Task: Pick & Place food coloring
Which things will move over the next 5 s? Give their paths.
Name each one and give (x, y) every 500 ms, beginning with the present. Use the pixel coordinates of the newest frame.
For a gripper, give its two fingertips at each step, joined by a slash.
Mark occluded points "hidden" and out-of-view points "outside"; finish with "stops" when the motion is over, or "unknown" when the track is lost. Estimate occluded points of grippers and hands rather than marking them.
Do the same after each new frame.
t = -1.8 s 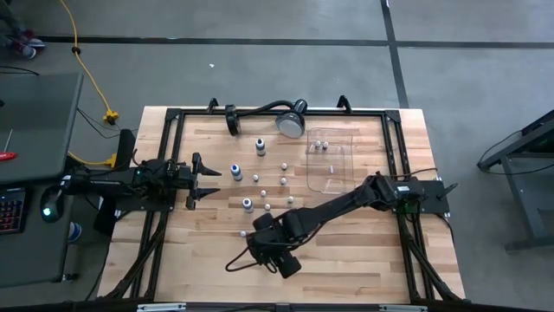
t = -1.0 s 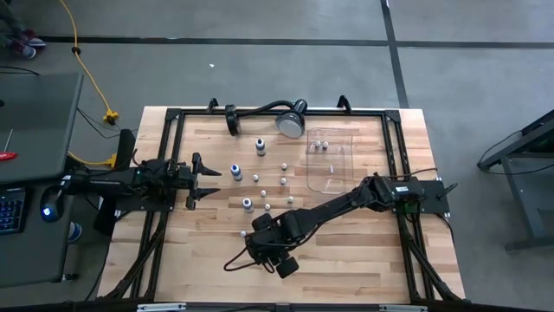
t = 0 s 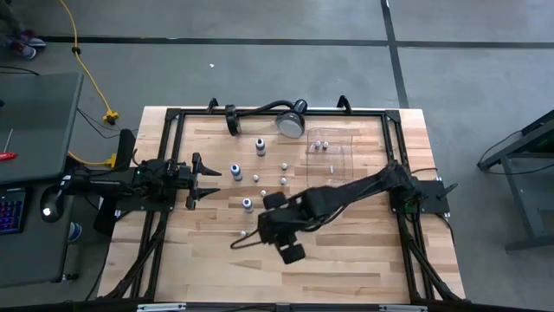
robot's right gripper: (273, 238)/(271, 230) (294, 199)/(295, 191) (308, 174)/(312, 168) (308, 171)/(313, 165) (309, 156)/(314, 151) (332, 139)/(337, 136) (337, 148)/(342, 146) (338, 144)/(344, 143) (335, 139)/(340, 138) stops

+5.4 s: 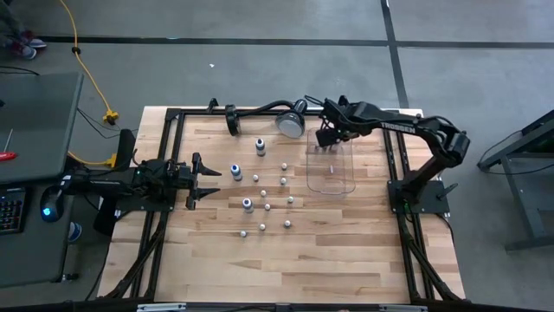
robot's right gripper: (332, 139)/(343, 136) (334, 132)/(345, 128) (326, 164)/(333, 154) (322, 196)/(324, 183) (300, 207)/(298, 194) (267, 215)/(264, 201) (254, 230)/(253, 216) (251, 237)/(251, 223) (245, 238)/(245, 225) stops

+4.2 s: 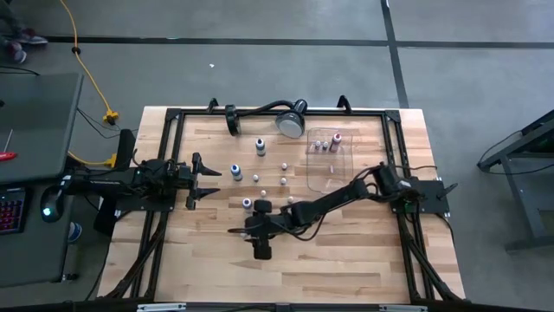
small black food coloring bottle: (243, 234) hidden hidden hidden hidden hidden hidden hidden hidden hidden (242, 278)
robot's right gripper: (245, 240)/(245, 226) (245, 237)/(245, 223) (242, 241)/(241, 227) (244, 239)/(242, 226) (243, 238)/(241, 226) (244, 237)/(243, 227) (244, 238)/(243, 230) (244, 237)/(243, 232) (244, 237)/(244, 236) (244, 236)/(244, 236) (243, 242)/(243, 242)

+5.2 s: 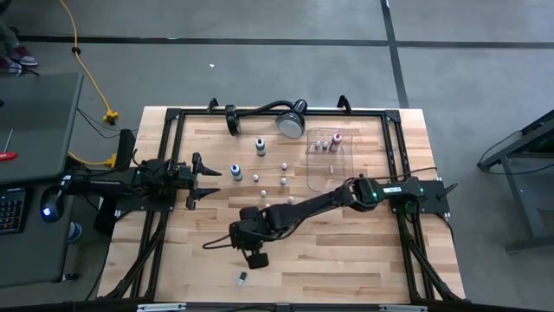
robot's right gripper: (244, 245)/(244, 245) (245, 248)/(245, 248) (242, 241)/(242, 241) (230, 248)/(230, 247) (234, 222)/(234, 222) (243, 205)/(243, 205) (234, 206)/(234, 206) (301, 176)/(301, 176) (336, 180)/(336, 180) (345, 177)/(345, 177) (352, 175)/(352, 175)

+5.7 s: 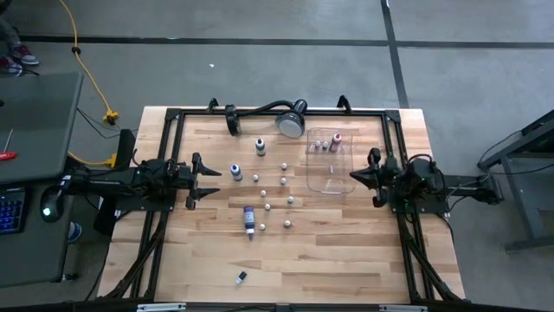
robot's left gripper: (221, 175)/(220, 189) (221, 175)/(220, 189) (221, 175)/(220, 189) (221, 175)/(220, 189) (221, 175)/(220, 189) (221, 176)/(220, 188) (217, 171)/(216, 184) (212, 182)/(216, 191) (213, 212)/(223, 219) (226, 235)/(238, 242) (227, 264)/(239, 272)

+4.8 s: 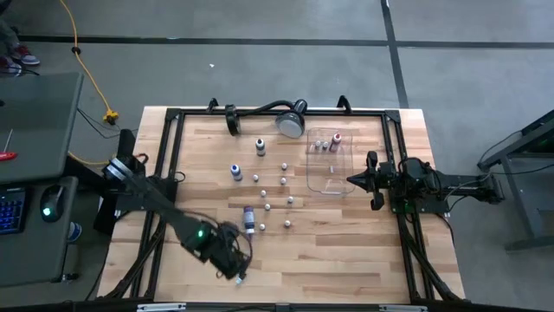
robot's left gripper: (225, 252)/(237, 259) (228, 268)/(239, 277) (234, 269)/(244, 278) (234, 273)/(244, 283) (236, 273)/(245, 283) (234, 270)/(243, 279) (233, 269)/(242, 278) (234, 269)/(239, 274) (236, 271)/(238, 273) (239, 275)/(240, 277) (263, 275)/(264, 277)

